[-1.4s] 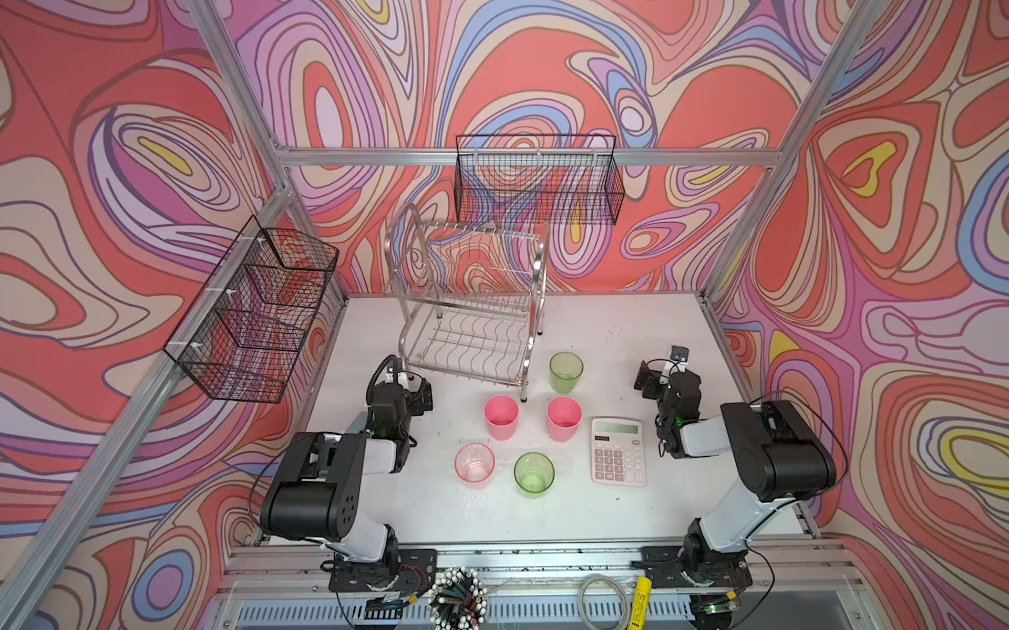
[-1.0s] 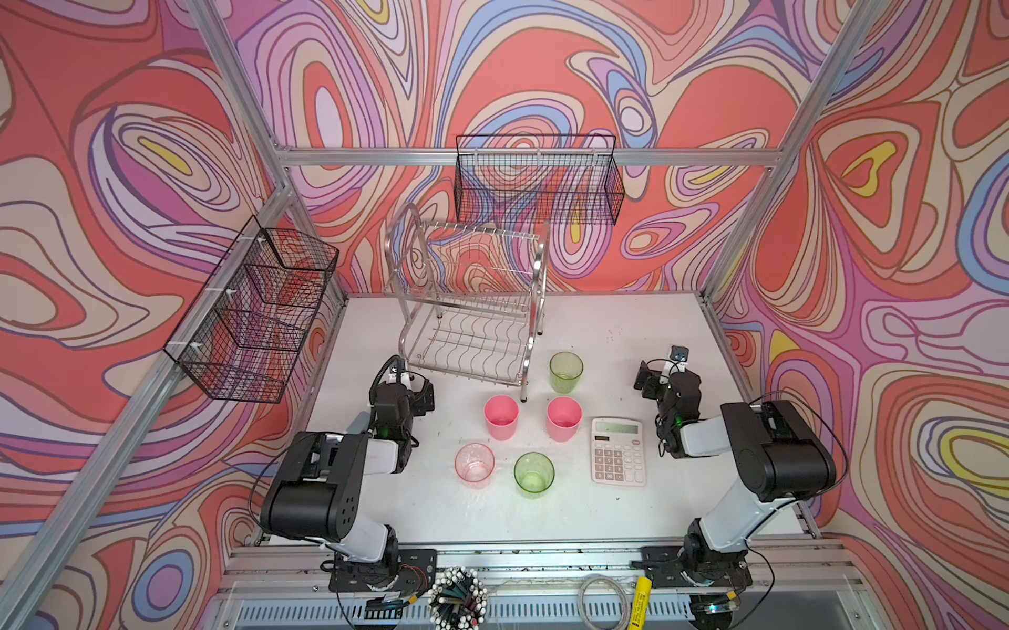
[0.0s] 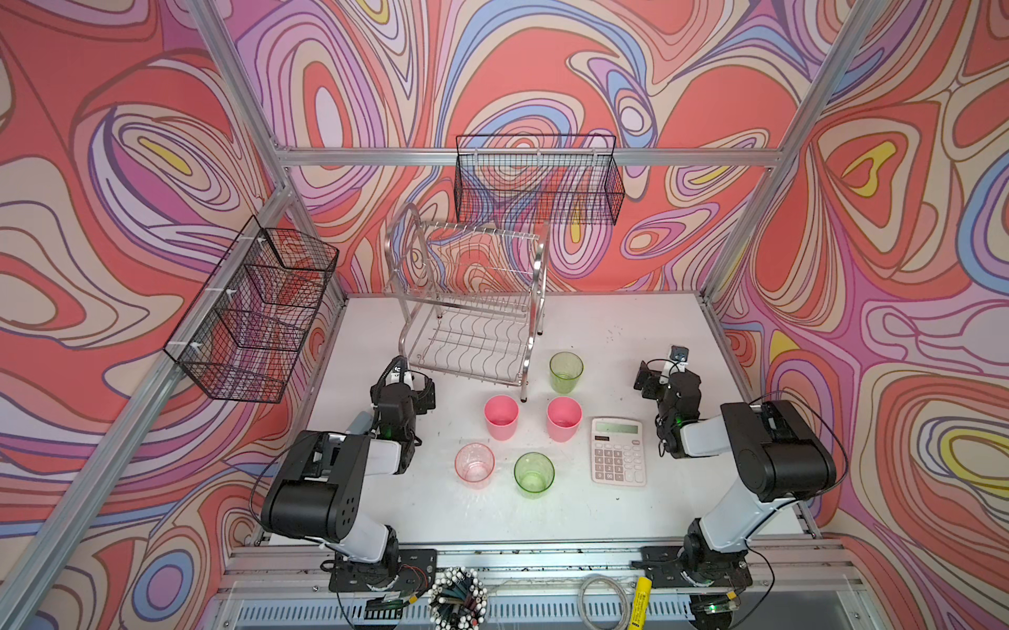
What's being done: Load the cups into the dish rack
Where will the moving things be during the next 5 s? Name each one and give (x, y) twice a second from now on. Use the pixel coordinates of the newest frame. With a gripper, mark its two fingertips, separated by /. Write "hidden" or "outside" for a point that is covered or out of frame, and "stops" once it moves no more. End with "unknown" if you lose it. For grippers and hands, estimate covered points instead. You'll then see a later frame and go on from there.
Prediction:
robot's left gripper: (387, 380)/(426, 378) (387, 380)/(425, 378) (385, 383)/(424, 381) (383, 384)/(422, 380) (387, 376)/(427, 376) (396, 357)/(437, 358) (383, 381)/(424, 378) (395, 425)/(431, 419) (416, 450)/(451, 445) (440, 459)/(469, 457) (445, 468)/(466, 466)
robot's right gripper: (642, 363)/(679, 369) (642, 363)/(679, 369) (646, 366)/(682, 372) (658, 355)/(696, 365) (663, 359)/(701, 372) (653, 347)/(690, 361) (617, 353)/(652, 364) (605, 359)/(639, 367) (599, 366)/(631, 372) stops

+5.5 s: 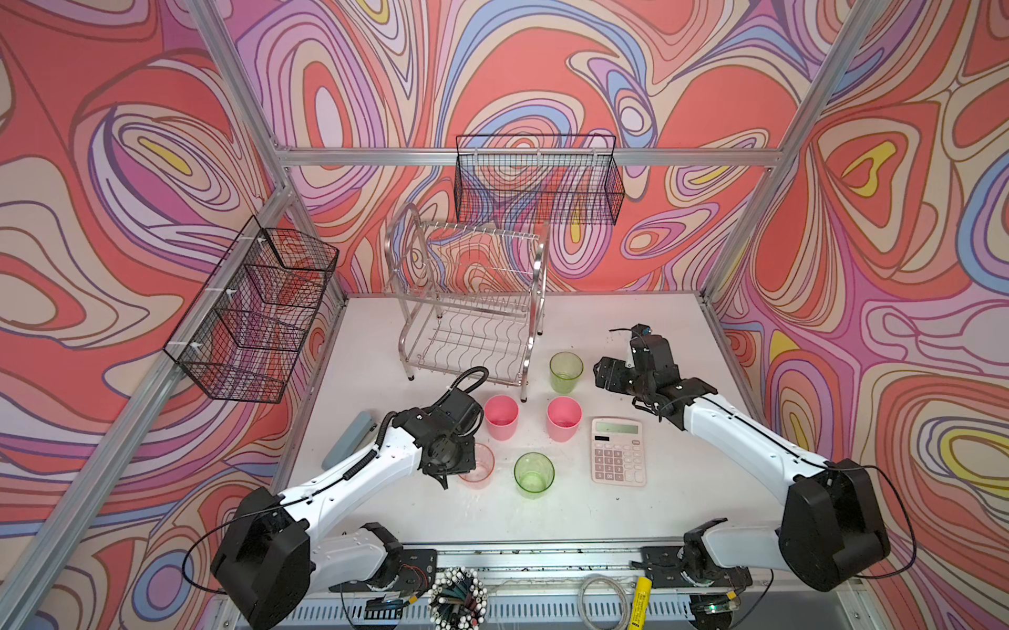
clear pink cup: (475, 465) (476, 461) (478, 454) (483, 426) (494, 404) (497, 380) (490, 344) (488, 330) stops
robot's left gripper: (455, 464)/(466, 463) (459, 464)/(462, 464) (461, 454)/(464, 454) (465, 426)/(467, 426) (474, 406)/(476, 406) (483, 382)/(484, 381) (473, 349)/(474, 348) (470, 334)/(471, 333) (470, 332)/(470, 332) (468, 331)/(468, 330) (470, 341)/(470, 340)
robot's right gripper: (595, 368)/(626, 374) (597, 364)/(628, 370) (598, 360)/(630, 367) (598, 352)/(630, 359) (582, 350)/(614, 355) (546, 356)/(578, 358) (534, 298)/(555, 316) (529, 287)/(535, 316) (508, 297)/(514, 327) (502, 289)/(508, 320) (499, 290)/(507, 320)

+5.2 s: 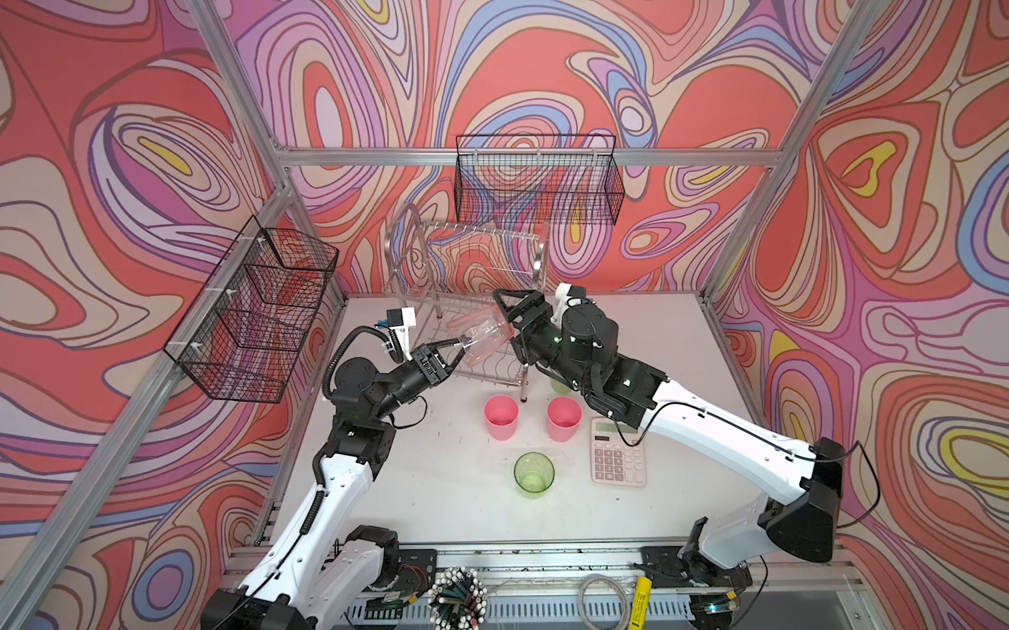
clear pink cup: (486, 334) (486, 334) (486, 331) (485, 329) (480, 323) (473, 305) (470, 289) (476, 275) (482, 263) stops
robot's left gripper: (470, 341)/(470, 341) (470, 341)/(471, 340) (471, 340)/(472, 339) (471, 340)/(472, 338) (464, 349)/(470, 344) (446, 358)/(462, 350) stops
robot's right gripper: (496, 291)/(505, 320) (486, 296)/(497, 324) (479, 299)/(490, 325) (480, 299)/(492, 322) (473, 304)/(495, 319) (467, 271)/(502, 275) (446, 278)/(486, 267) (458, 246)/(497, 237) (467, 241)/(502, 233) (474, 239)/(506, 231) (468, 245)/(500, 237)

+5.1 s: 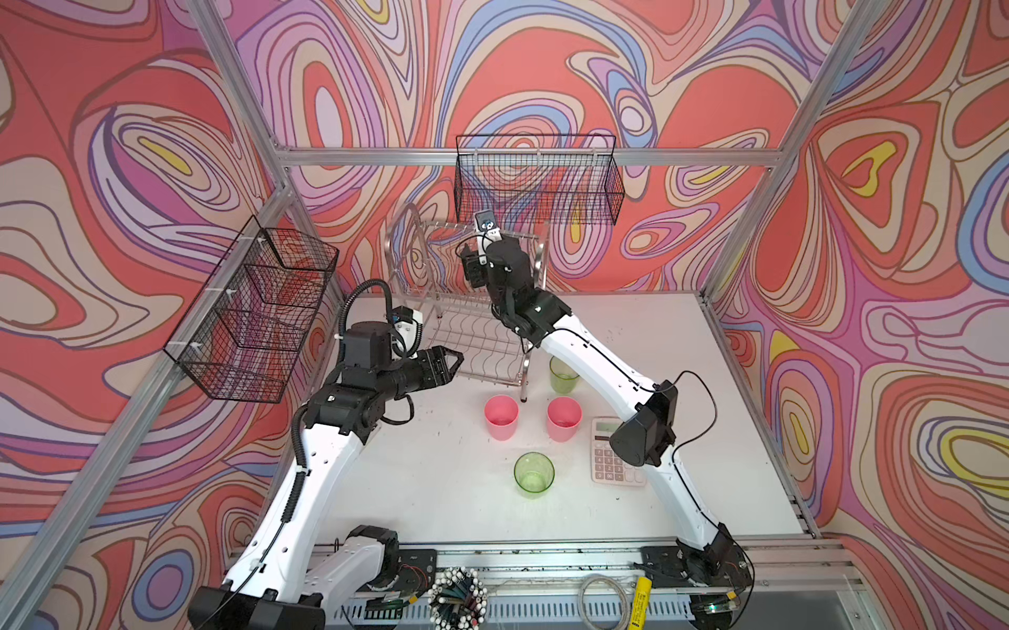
robot's left gripper: (441, 362)/(463, 357) (443, 360)/(464, 355) (443, 359)/(464, 354) (442, 359)/(464, 354) (435, 360)/(461, 354) (425, 369)/(453, 362) (424, 385)/(452, 378) (437, 404)/(465, 398) (442, 419)/(470, 413) (441, 428)/(469, 421) (443, 427)/(472, 421)
robot's right gripper: (469, 244)/(500, 236) (468, 251)/(498, 244) (470, 250)/(500, 243) (469, 248)/(504, 240) (465, 243)/(506, 232) (454, 238)/(500, 224) (512, 249)/(559, 238) (591, 307)/(635, 304) (602, 350)/(636, 353) (582, 362)/(608, 365) (575, 367)/(597, 369)

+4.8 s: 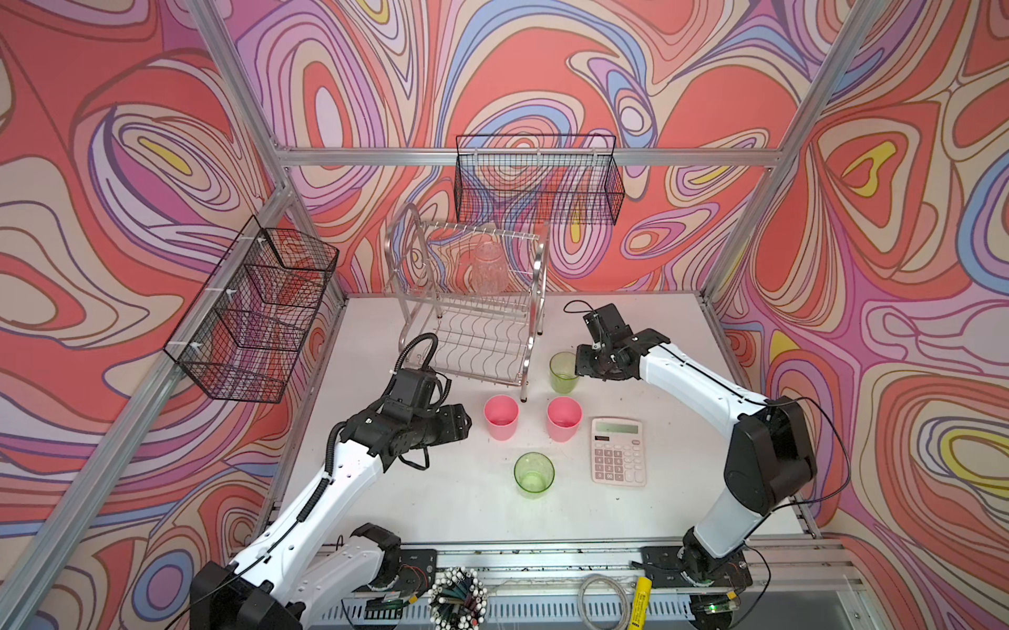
clear yellow-green cup: (566, 372) (566, 372) (566, 372) (566, 372) (566, 371) (567, 370) (573, 362) (579, 354) (570, 364) (549, 376) (537, 387)
robot's right gripper: (577, 365)/(599, 367) (571, 367)/(591, 369) (573, 365)/(588, 367) (578, 364)/(585, 366) (579, 365)/(583, 366) (581, 369)/(582, 369) (587, 365)/(588, 365) (606, 349)/(607, 349) (586, 361)/(586, 361) (563, 372)/(563, 372) (555, 378)/(555, 378)

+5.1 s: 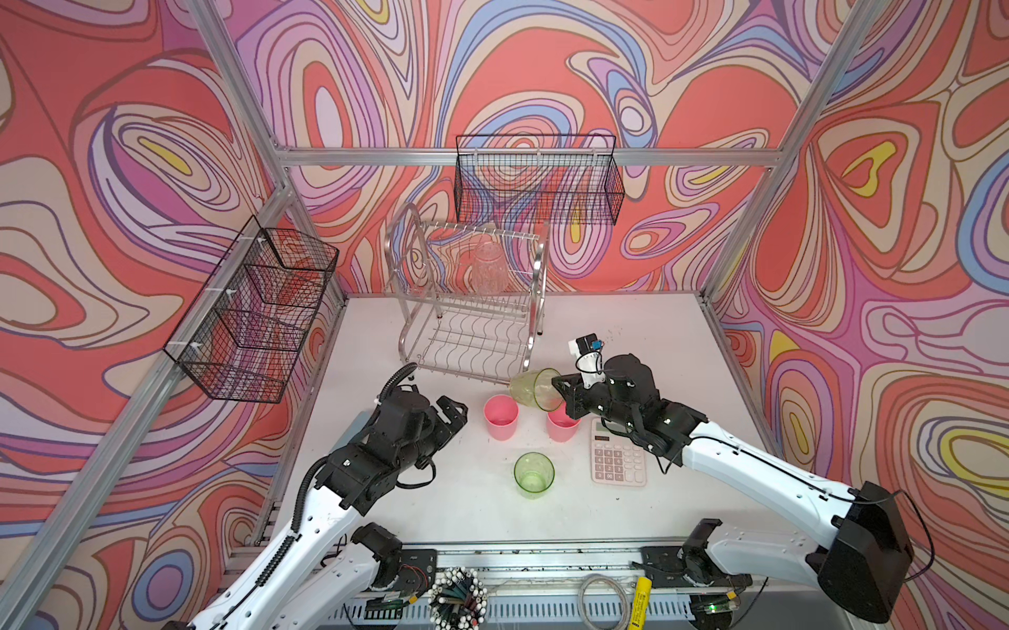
clear yellow-green cup: (536, 389) (530, 386) (523, 383) (517, 387) (513, 388) (512, 387) (510, 385) (508, 383) (506, 383) (499, 381) (494, 375)
robot's left gripper: (439, 437)/(465, 407) (460, 423)/(473, 386) (488, 400)/(489, 363) (502, 393)/(502, 358) (507, 392)/(507, 360) (508, 391)/(507, 360) (507, 390)/(506, 359) (506, 388)/(504, 358) (502, 385)/(503, 357) (488, 381)/(495, 355) (465, 365)/(481, 341)
robot's right gripper: (553, 380)/(554, 380) (547, 375)/(548, 375) (539, 372)/(540, 372) (534, 375)/(535, 374) (531, 376)/(531, 376) (529, 374)/(529, 374) (527, 372)/(527, 372) (526, 371)/(526, 371) (521, 377)/(531, 367) (524, 376)/(537, 363) (536, 385)/(551, 373)

